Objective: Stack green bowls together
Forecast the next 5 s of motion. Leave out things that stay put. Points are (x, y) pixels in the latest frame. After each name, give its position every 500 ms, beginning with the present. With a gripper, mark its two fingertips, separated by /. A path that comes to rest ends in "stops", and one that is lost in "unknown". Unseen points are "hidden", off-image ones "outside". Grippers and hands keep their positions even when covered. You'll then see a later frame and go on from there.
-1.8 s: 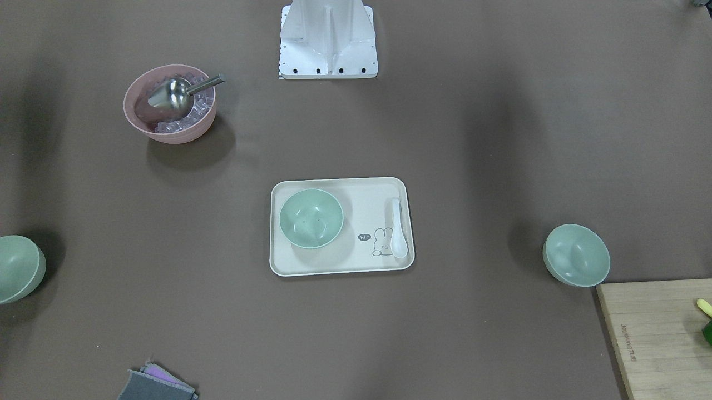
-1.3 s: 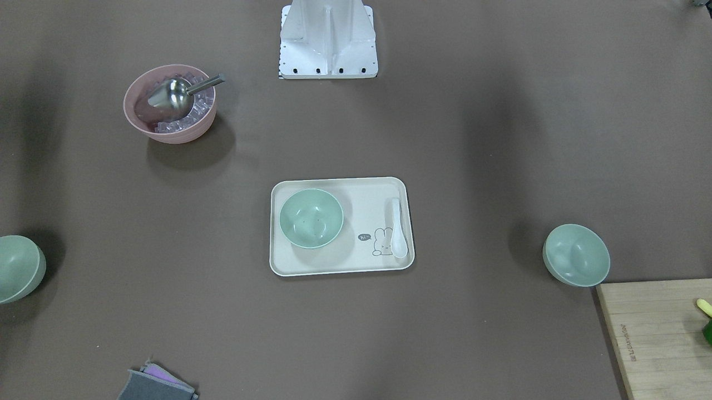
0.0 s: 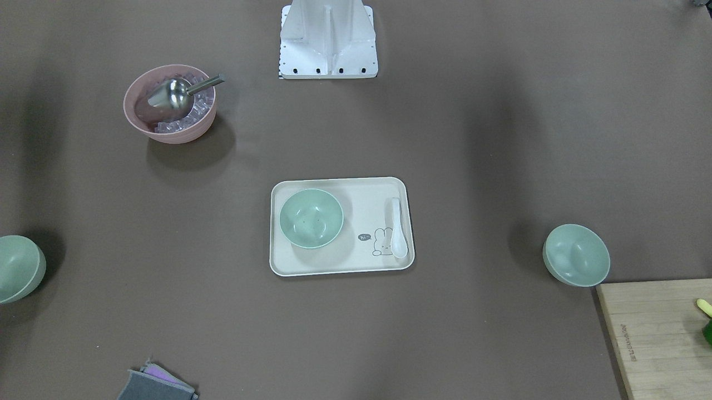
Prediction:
robot's left gripper: outside outside outside outside outside (655, 246)/(617, 246) (609, 252)/(575, 251) (590, 249)/(581, 249) (607, 247)/(605, 247) (597, 249)/(595, 250) (594, 248)/(592, 248)

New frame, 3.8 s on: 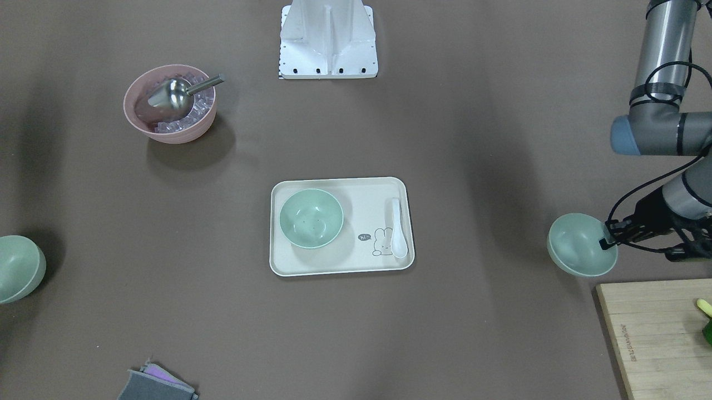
green bowl: (582, 244) (579, 247) (577, 249) (574, 251) (574, 249) (573, 247) (569, 245) (530, 236) (450, 221) (370, 206) (327, 207)
green bowl: (11, 269) (11, 269) (11, 269) (11, 269) (11, 269) (11, 269) (21, 267) (31, 264) (40, 260) (49, 256) (54, 255)
robot's left gripper: (601, 247)/(600, 247) (601, 250)/(600, 250) (594, 248)/(593, 249) (594, 247)/(592, 247) (593, 245)/(591, 245) (593, 244)/(591, 244) (592, 241)/(590, 242) (559, 238)/(557, 238) (466, 226)/(464, 226) (398, 209)/(396, 209) (346, 208)/(343, 208)
robot's right gripper: outside outside outside outside outside outside outside outside (10, 260)/(8, 260) (19, 257)/(17, 257) (23, 256)/(21, 256)

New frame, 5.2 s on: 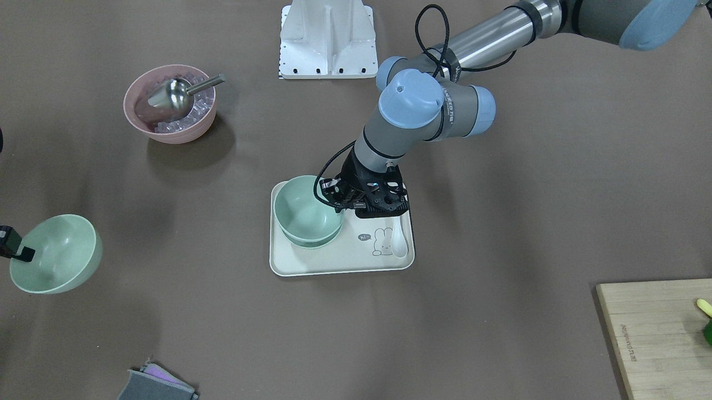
green bowl: (56, 254) (57, 254) (59, 253) (60, 253) (68, 253) (98, 248) (199, 221) (285, 198) (309, 188) (306, 194) (302, 200)
robot's left gripper: (338, 210)/(336, 210) (334, 208)/(332, 208) (335, 208)/(333, 209) (336, 210)/(335, 210) (342, 215)/(332, 215) (390, 210)/(354, 212) (506, 213)/(469, 215) (570, 214)/(535, 214) stops
robot's right gripper: (26, 255)/(23, 255) (27, 255)/(25, 255) (29, 255)/(27, 255) (30, 255)/(28, 255) (31, 254)/(29, 254) (64, 252)/(62, 252) (177, 229)/(175, 229) (257, 199)/(255, 199) (278, 192)/(276, 192) (276, 196)/(274, 196) (272, 201)/(270, 201)

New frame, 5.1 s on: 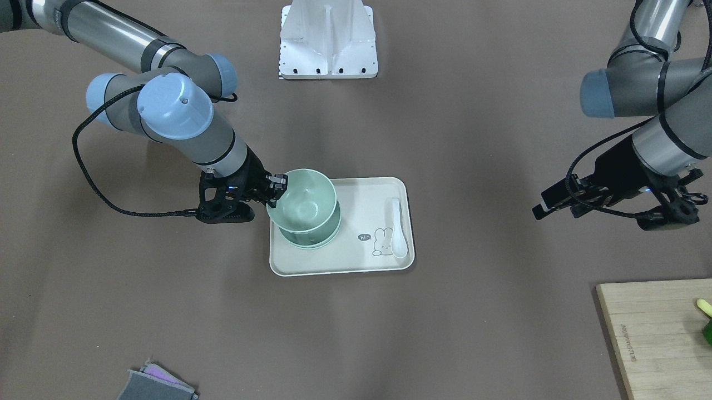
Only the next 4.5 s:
robot's left gripper: (570, 215)/(535, 215) (570, 215)/(536, 216) (575, 215)/(540, 216) (657, 215)/(621, 213) outside outside outside stops
robot's right gripper: (271, 202)/(269, 202) (271, 205)/(268, 205) (279, 207)/(242, 209) (202, 197)/(151, 196) (17, 178)/outside outside outside outside stops

